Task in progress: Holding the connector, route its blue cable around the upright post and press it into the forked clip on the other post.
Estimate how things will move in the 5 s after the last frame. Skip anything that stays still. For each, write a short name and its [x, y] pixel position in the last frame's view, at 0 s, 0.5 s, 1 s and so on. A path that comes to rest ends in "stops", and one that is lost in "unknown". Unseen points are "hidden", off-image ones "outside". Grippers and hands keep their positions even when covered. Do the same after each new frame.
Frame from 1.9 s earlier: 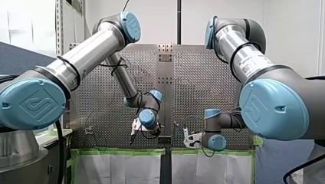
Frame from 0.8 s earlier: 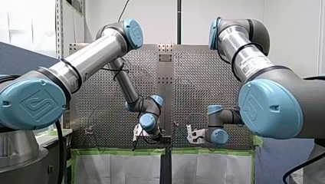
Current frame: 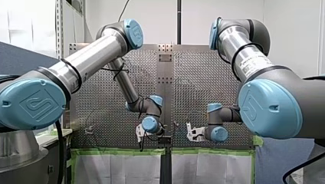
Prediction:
blue cable with connector: [149, 137] [149, 137] [150, 137] [151, 135] [152, 134] [153, 132] stops
robot's left gripper: [161, 130] [162, 129] [163, 130] [166, 129] [166, 126] [166, 124] [166, 121] [165, 124] [164, 127] stops
robot's right gripper: [196, 132] [197, 132] [199, 131] [199, 128] [201, 126] [202, 125] [203, 124] [203, 125] stops

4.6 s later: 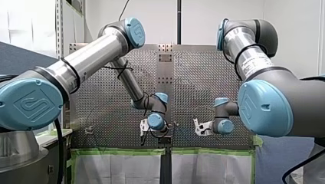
robot's left gripper: [164, 128] [165, 127] [164, 129] [164, 125] [163, 123] [163, 123] [163, 125] [163, 130] [167, 128] [168, 134] [167, 134]

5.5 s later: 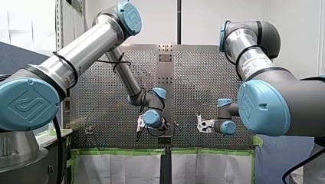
robot's left gripper: [164, 126] [166, 126] [172, 126] [171, 127] [167, 128] [167, 128] [167, 128] [167, 128] [167, 128] [166, 130] [166, 132]
robot's right gripper: [205, 123] [205, 123] [205, 123] [205, 124] [205, 124] [204, 124] [206, 132] [202, 135] [202, 133] [201, 138] [199, 137]

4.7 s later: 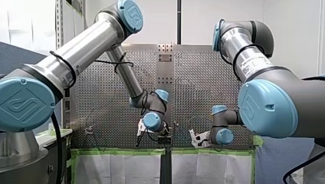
robot's right gripper: [200, 138] [197, 137] [195, 137] [194, 137] [193, 137] [194, 136] [194, 136] [198, 135] [199, 132] [200, 129] [200, 128]

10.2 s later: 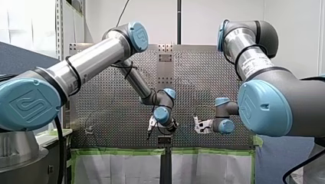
robot's left gripper: [174, 128] [173, 126] [175, 127] [175, 127] [174, 127] [178, 118] [181, 113] [177, 104] [166, 94] [162, 86] [155, 84]

